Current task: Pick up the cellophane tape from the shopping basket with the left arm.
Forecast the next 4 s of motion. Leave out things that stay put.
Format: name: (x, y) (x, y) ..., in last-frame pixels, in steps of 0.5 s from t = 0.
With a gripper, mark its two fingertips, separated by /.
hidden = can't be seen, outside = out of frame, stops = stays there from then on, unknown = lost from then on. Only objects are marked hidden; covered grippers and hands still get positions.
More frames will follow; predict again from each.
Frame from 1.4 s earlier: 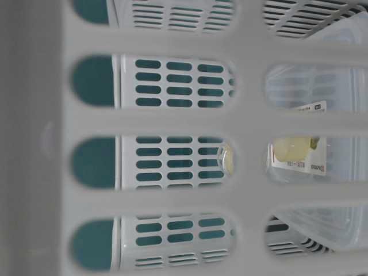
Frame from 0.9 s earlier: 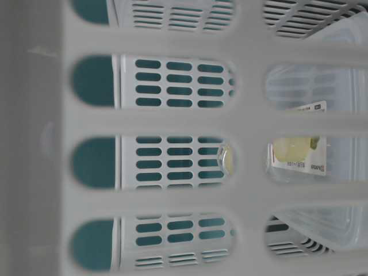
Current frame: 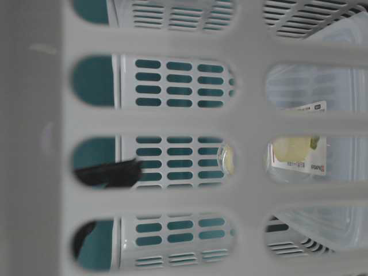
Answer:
yellowish cellophane tape roll: (292, 144) (292, 144) (293, 144) (264, 148) (164, 155) (86, 154) (95, 152) (98, 152) (100, 151)
black robot gripper: (143, 163)/(115, 201) (249, 148)/(211, 159) (312, 140)/(277, 138) (288, 144)/(269, 142) (178, 148)/(174, 144) (97, 145)/(102, 139) (106, 144)/(107, 139) (108, 142)/(108, 137) (110, 140)/(109, 136)

